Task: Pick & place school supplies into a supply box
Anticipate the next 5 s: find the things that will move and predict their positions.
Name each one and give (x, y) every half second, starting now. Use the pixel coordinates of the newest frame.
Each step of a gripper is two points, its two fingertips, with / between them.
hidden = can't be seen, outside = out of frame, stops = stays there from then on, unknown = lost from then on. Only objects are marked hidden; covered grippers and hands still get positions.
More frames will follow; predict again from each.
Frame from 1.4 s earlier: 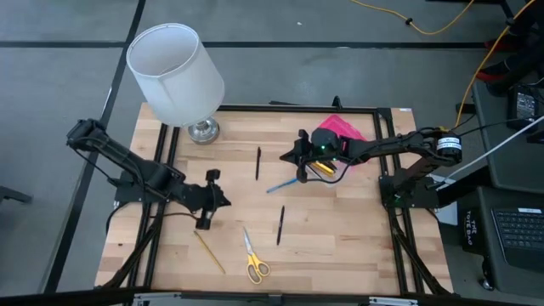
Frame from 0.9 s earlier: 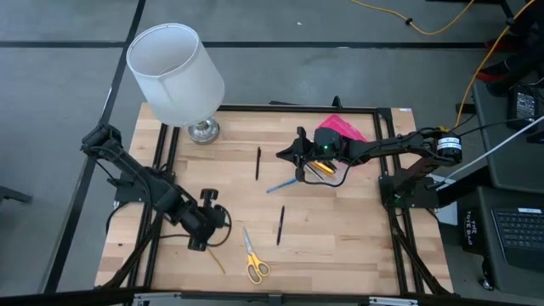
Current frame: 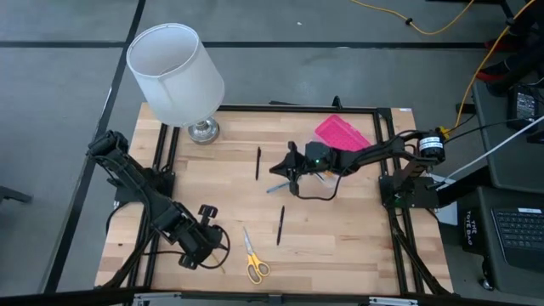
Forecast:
yellow pencil: (209, 252) (209, 252) (209, 252) (209, 252) (209, 252) (209, 252) hidden hidden hidden (206, 246) (212, 232)
robot's left gripper: (211, 242)/(211, 242) (211, 241)/(211, 242) (214, 236)/(211, 245) (210, 241)/(205, 249) (208, 240)/(204, 248) (208, 239)/(204, 247) (205, 240)/(201, 248) (204, 242)/(202, 247) (203, 244)/(203, 245) (201, 245)/(201, 245) (207, 233)/(207, 234)

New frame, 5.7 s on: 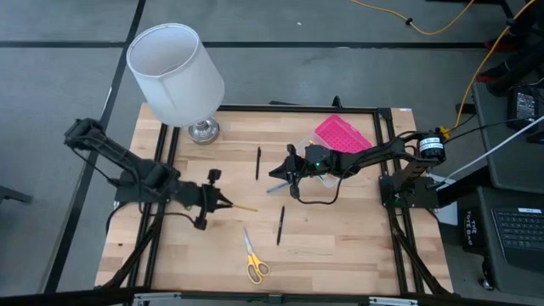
yellow pencil: (236, 207) (246, 191) (255, 178) (257, 176) (258, 171) (260, 167) (262, 164) (266, 162) stops
robot's left gripper: (232, 204)/(232, 205) (247, 185)/(247, 186) (258, 179)/(258, 180) (261, 176)/(261, 177) (261, 170)/(261, 170) (261, 168)/(261, 169) (262, 165)/(262, 166) (267, 162)/(267, 163) (267, 162)/(267, 163) (267, 164)/(267, 165) (267, 164)/(268, 167)
robot's right gripper: (269, 175)/(269, 174) (270, 176)/(270, 174) (269, 177)/(269, 175) (277, 167)/(277, 166) (277, 167)/(277, 163) (272, 172)/(271, 162) (265, 171)/(263, 161) (264, 171)/(263, 161) (265, 171)/(263, 161) (264, 166)/(264, 164) (264, 166)/(264, 164)

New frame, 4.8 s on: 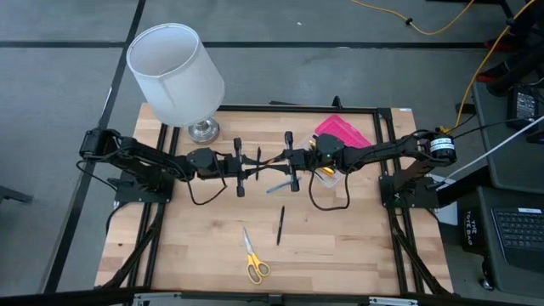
yellow pencil: (267, 163) (268, 164) (268, 165) (278, 154) (303, 140) (316, 139) (318, 146) (320, 155) (318, 162) stops
robot's left gripper: (267, 164)/(267, 166) (265, 165)/(266, 172) (252, 177)/(252, 183) (250, 165)/(251, 168) (250, 162)/(250, 165) stops
robot's right gripper: (264, 167)/(264, 165) (264, 166)/(264, 164) (264, 167)/(264, 165) (274, 155)/(275, 154) (301, 142)/(302, 140) (316, 148)/(317, 147) (321, 148)/(321, 147) (321, 157)/(322, 157) (318, 159)/(319, 159) (317, 162)/(318, 160) (317, 164)/(320, 161)

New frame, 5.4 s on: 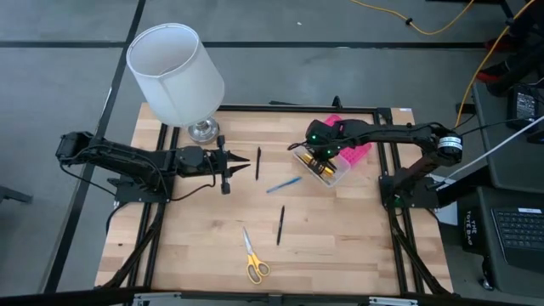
robot's left gripper: (250, 161)/(250, 164) (252, 164)/(252, 167) (260, 155)/(261, 157) (258, 156)/(260, 158) (256, 160)/(259, 162) (256, 160)/(258, 162) (254, 158)/(259, 161) (251, 161)/(257, 164) (256, 161)/(262, 164) (253, 163)/(259, 167) (254, 166)/(256, 169)
robot's right gripper: (316, 159)/(318, 156) (303, 158)/(303, 156) (303, 159)/(304, 158) (304, 160)/(304, 158) (304, 160)/(304, 158) (304, 160)/(304, 158) (305, 162)/(306, 160) (301, 157)/(301, 155) stops

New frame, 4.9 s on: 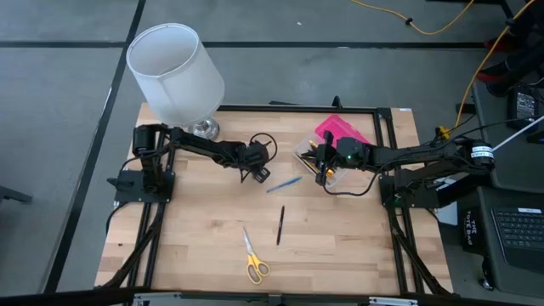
black pen: (258, 162) (259, 160) (261, 159) (264, 159) (270, 160) (272, 159) (273, 158) stops
robot's left gripper: (253, 165)/(257, 169) (255, 167)/(255, 167) (255, 162)/(255, 163) (266, 159)/(266, 159) (272, 158)/(272, 158) (273, 160)/(273, 161) (273, 159)/(273, 160) stops
robot's right gripper: (301, 157)/(302, 155) (302, 158)/(302, 156) (303, 159)/(304, 157) (304, 160)/(304, 158) (302, 158)/(302, 156) (298, 158)/(298, 156) (295, 158)/(296, 155) (295, 158)/(295, 155) (286, 159)/(287, 149) (272, 159)/(272, 149) (272, 158)/(272, 154)

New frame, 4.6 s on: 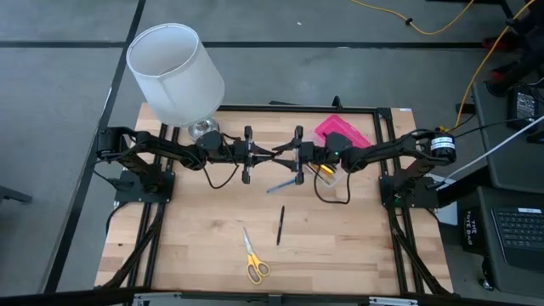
black pen: (275, 155) (275, 155) (275, 156) (278, 156) (297, 140) (314, 134) (315, 143) (317, 152) (319, 156) stops
robot's left gripper: (275, 155)/(275, 156) (275, 155)/(275, 156) (275, 155)/(275, 161) (267, 158)/(266, 165) stops
robot's right gripper: (272, 160)/(272, 150) (272, 157)/(272, 155) (272, 157)/(272, 155) (275, 156)/(275, 154) (293, 139)/(294, 137) (310, 134)/(311, 133) (314, 143)/(315, 142) (314, 155)/(315, 154) stops

